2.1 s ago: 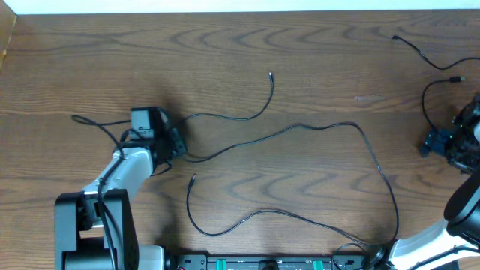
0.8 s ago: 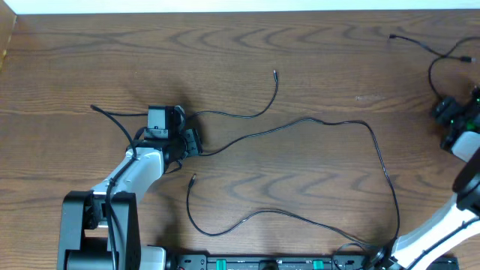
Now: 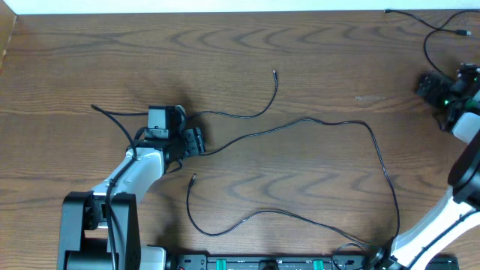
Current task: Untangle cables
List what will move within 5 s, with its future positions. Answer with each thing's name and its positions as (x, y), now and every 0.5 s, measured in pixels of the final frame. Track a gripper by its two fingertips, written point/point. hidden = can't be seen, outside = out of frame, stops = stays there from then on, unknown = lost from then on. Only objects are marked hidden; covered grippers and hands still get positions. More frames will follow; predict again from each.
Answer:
long black cable: (287, 164) (287, 164) (289, 167) (293, 172) (303, 180) (305, 183) (305, 183) (300, 187) (291, 193) (283, 200) (276, 203)
robot's left gripper: (182, 143)/(203, 139) (186, 143)/(199, 140) (194, 123)/(195, 123) (223, 133)/(223, 134) (273, 196)/(272, 198) (283, 189)/(275, 226) (280, 174)/(276, 211) (284, 163)/(283, 201) (285, 161)/(285, 199) (286, 159)/(286, 197) (282, 151)/(285, 188)
robot's right gripper: (421, 80)/(448, 95) (403, 75)/(441, 76) (392, 78)/(429, 76) (392, 78)/(429, 76) (391, 79)/(428, 77) (391, 80)/(428, 78) (378, 105)/(411, 107) (350, 140)/(378, 138) (332, 151)/(351, 146) (291, 167)/(302, 151) (276, 182)/(287, 161)

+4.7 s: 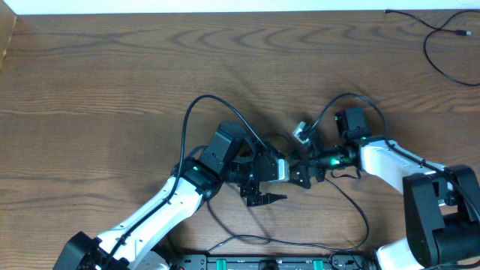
long black cable: (279, 202) (273, 204) (269, 204) (266, 202) (265, 200) (265, 198) (279, 169) (297, 134) (307, 113) stops
robot's left gripper: (285, 159)/(286, 197) (282, 133)/(289, 171) (234, 118)/(257, 146) (197, 119)/(229, 134) (197, 120)/(229, 133) (197, 120)/(229, 133) (197, 121)/(229, 132) (197, 121)/(229, 132) (197, 121)/(229, 132) (155, 125)/(190, 121) (148, 128)/(183, 121)
robot's right gripper: (280, 176)/(289, 157) (277, 181)/(288, 160) (275, 182)/(282, 160) (282, 144)/(284, 142) (281, 125)/(299, 115) (298, 153)/(298, 153) (365, 43)/(365, 43) (393, 48)/(415, 51) (327, 94)/(355, 83) (285, 146)/(291, 116) (279, 167)/(279, 138)

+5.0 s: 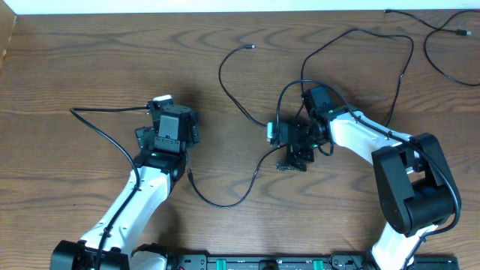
long black cable: (307, 114) (308, 107) (318, 86) (328, 81) (336, 82) (340, 84) (341, 84) (341, 84) (341, 84) (340, 84) (351, 83)
robot's right gripper: (279, 167)/(279, 138) (278, 145)/(278, 145) (272, 86)/(272, 86) (354, 47)/(354, 47) (387, 59)/(387, 59) (373, 61)/(379, 66) (320, 59)/(349, 61) (256, 104)/(278, 81) (241, 125)/(259, 100) (245, 122)/(247, 119) (258, 95)/(258, 95)

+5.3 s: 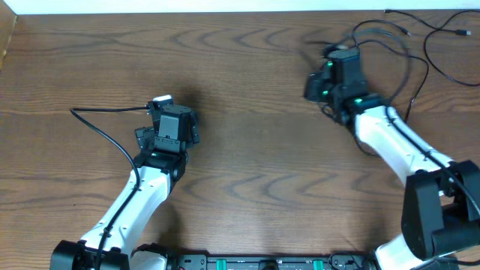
long black cable: (368, 83) (379, 88) (390, 93) (390, 93) (390, 93) (390, 93) (389, 91) (385, 89) (362, 81) (337, 74) (328, 71)
robot's right gripper: (313, 79)/(313, 79) (361, 97)/(361, 97) (344, 97)/(374, 113) (347, 93)/(384, 99) (407, 124)/(452, 132) (443, 160)/outside (423, 152)/(454, 177) (412, 114)/(438, 134) (357, 86)/(382, 99) (333, 81)/(358, 91) (329, 76)/(351, 85)

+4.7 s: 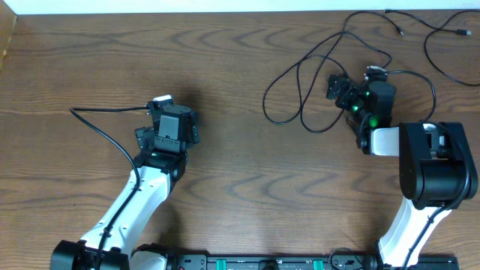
robot's left gripper: (148, 129)/(183, 121) (148, 129)/(183, 121) (148, 129)/(183, 121) (148, 129)/(183, 121) (148, 129)/(183, 121) (148, 129)/(183, 121) (148, 129)/(183, 121) (148, 129)/(183, 121) (143, 125)/(178, 117) (132, 148)/(168, 138) (148, 130)/(185, 125)
robot's right gripper: (331, 78)/(355, 88) (333, 69)/(358, 76) (336, 111)/(367, 116) (336, 117)/(367, 123) stops

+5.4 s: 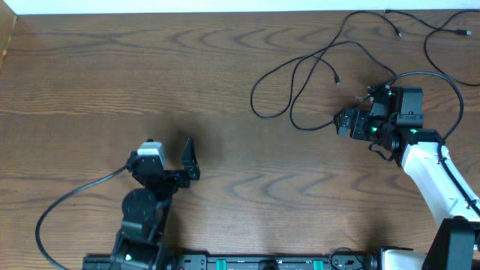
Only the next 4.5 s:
robot's left gripper: (153, 138)/(191, 139) (153, 147)/(191, 149) (156, 150)/(194, 154) stops
robot's right gripper: (336, 117)/(367, 123) (336, 117)/(367, 123) (336, 117)/(367, 123) (336, 117)/(367, 123) (336, 117)/(367, 123) (336, 117)/(367, 123) (336, 117)/(367, 123) (336, 117)/(368, 123) (342, 110)/(376, 114) (351, 110)/(390, 105)

